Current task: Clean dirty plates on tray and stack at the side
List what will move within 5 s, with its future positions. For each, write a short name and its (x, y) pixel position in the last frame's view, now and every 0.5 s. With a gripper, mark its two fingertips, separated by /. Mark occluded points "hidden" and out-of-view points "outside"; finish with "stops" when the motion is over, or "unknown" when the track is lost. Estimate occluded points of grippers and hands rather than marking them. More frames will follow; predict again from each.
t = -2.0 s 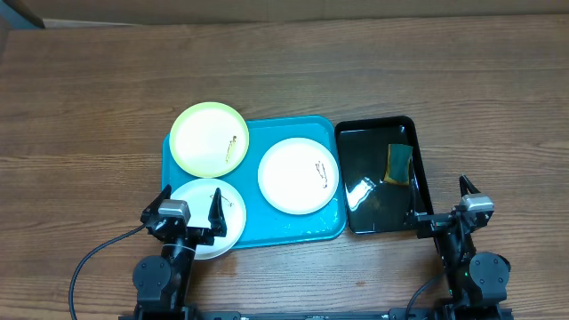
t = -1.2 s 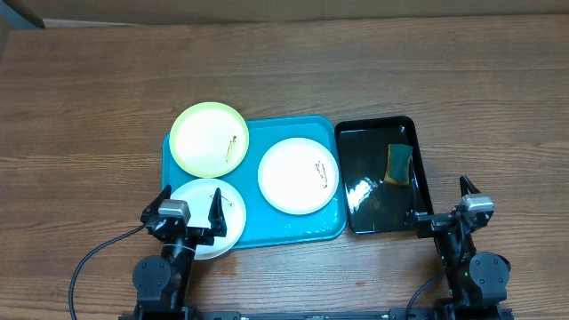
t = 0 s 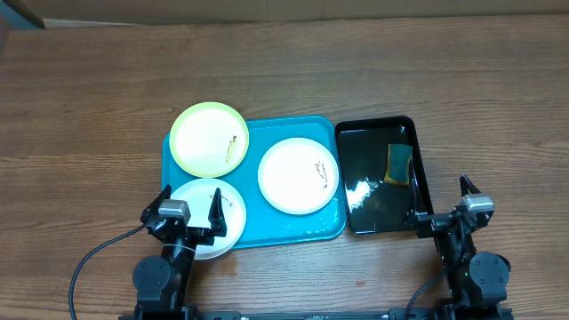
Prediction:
robot's left gripper: (171, 187)/(217, 190) (171, 187)/(217, 190) (171, 187)/(217, 190) (170, 186)/(216, 189) (155, 179)/(207, 186) (153, 161)/(207, 162) (209, 164)/(230, 161) (260, 179)/(282, 177) (263, 182)/(287, 178) (249, 181)/(274, 176) (248, 186)/(269, 181)
robot's right gripper: (413, 182)/(460, 178) (413, 182)/(460, 178) (413, 182)/(460, 178) (413, 182)/(461, 178) (413, 182)/(461, 178) (413, 182)/(460, 178) (413, 182)/(461, 178) (409, 182)/(455, 175) (419, 170)/(466, 162) (389, 155)/(429, 162) (385, 162)/(421, 171)

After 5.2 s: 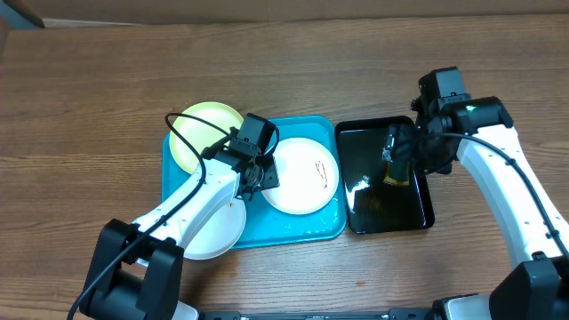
green and yellow sponge: (398, 164) (398, 164) (398, 164) (397, 168) (396, 171) (395, 176) (393, 181) stops
robot's right gripper: (384, 152)/(419, 160) (380, 156)/(411, 162) (384, 171)/(411, 177) (386, 177)/(407, 181) (394, 185)/(395, 185) (382, 178)/(404, 183) (383, 159)/(413, 166) (379, 160)/(408, 166) (391, 161)/(393, 161) (379, 157)/(403, 162) (382, 175)/(406, 181)

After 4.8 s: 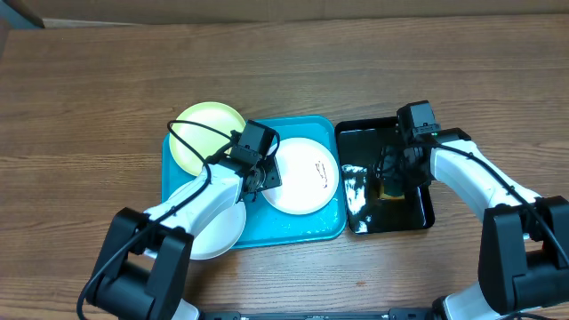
robot's right gripper: (381, 171)/(406, 176) (381, 175)/(406, 180) (379, 177)/(409, 183) (380, 180)/(410, 186) (380, 180)/(410, 186) (380, 180)/(410, 187) (379, 181)/(411, 187) (378, 181)/(413, 189) (378, 186)/(409, 193) (381, 187)/(404, 193) (376, 172)/(404, 177)

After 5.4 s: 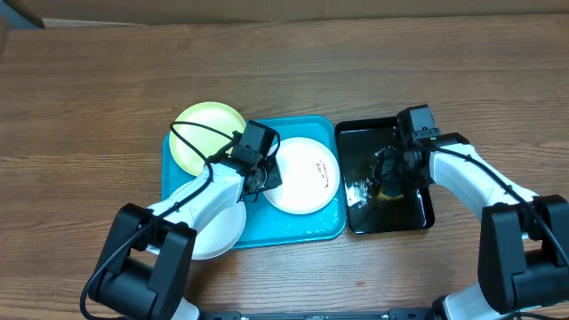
white plate: (300, 175) (303, 169) (303, 169) (296, 170) (291, 171) (291, 171) (290, 171) stops
green and yellow sponge: (391, 182) (390, 172) (388, 180) (388, 181) (380, 175) (362, 160) (320, 164) (303, 169) (308, 170) (309, 170) (304, 169)
robot's left gripper: (261, 179)/(271, 176) (265, 178)/(265, 178) (265, 178)/(265, 178) (256, 181)/(256, 181) (251, 179)/(251, 179) (251, 179)/(251, 178) stops
robot's right gripper: (390, 175)/(391, 176) (390, 161)/(391, 161) (387, 169)/(387, 169) (380, 164)/(381, 164) (391, 173)/(391, 173) (361, 156)/(361, 156) (309, 155)/(309, 155) (301, 161)/(301, 161) (307, 156)/(307, 156) (307, 162)/(307, 162) (312, 161)/(312, 161)

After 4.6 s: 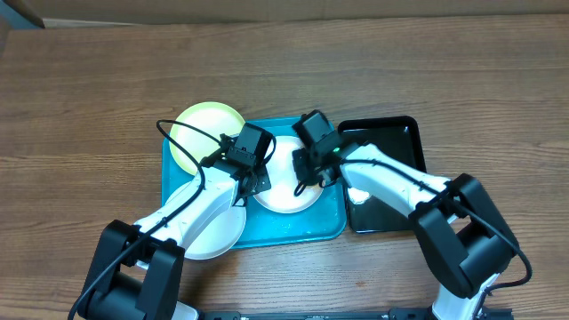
green and yellow sponge: (309, 170) (302, 169) (295, 169) (294, 166) (306, 161) (304, 164) (294, 165) (301, 170) (279, 175) (321, 146) (378, 172)
robot's left gripper: (248, 182)/(248, 182) (248, 182)/(248, 182) (246, 182)/(246, 182) (246, 182)/(246, 182) (246, 182)/(246, 182) (246, 182)/(246, 182) (246, 182)/(246, 182) (246, 182)/(246, 182) (246, 182)/(246, 182) (245, 185)/(245, 185) (245, 170)/(245, 170)
robot's right gripper: (307, 163)/(308, 163) (310, 163)/(311, 163) (295, 168)/(295, 168) (289, 158)/(290, 158) (304, 156)/(304, 156) (300, 160)/(300, 160) (285, 157)/(285, 157) (298, 166)/(298, 166) (275, 167)/(275, 167) (321, 141)/(321, 141) (385, 163)/(385, 163)

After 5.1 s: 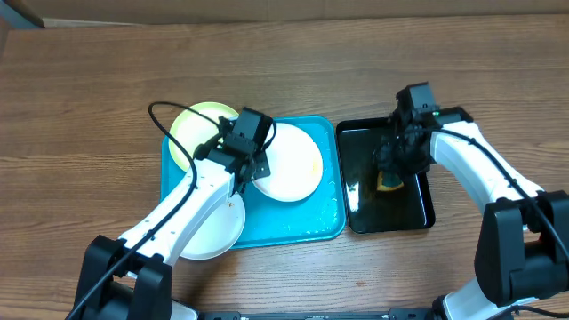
white plate: (285, 162) (312, 146) (338, 130) (365, 114) (371, 113) (380, 107) (382, 109) (373, 92) (376, 114) (260, 119) (145, 125)
robot's left gripper: (246, 164)/(246, 164) (252, 128)/(252, 128) (273, 120)/(273, 120) (319, 100)/(319, 101) (356, 96)/(356, 96) (379, 91)/(379, 91) (376, 93)/(376, 93) (353, 86)/(353, 86) (353, 101)/(353, 102) (241, 72)/(241, 72) (82, 128)/(82, 127)
robot's right gripper: (387, 167)/(388, 167) (384, 175)/(397, 177) (382, 137)/(423, 146) (434, 125)/(472, 146) (450, 124)/(486, 148) stops

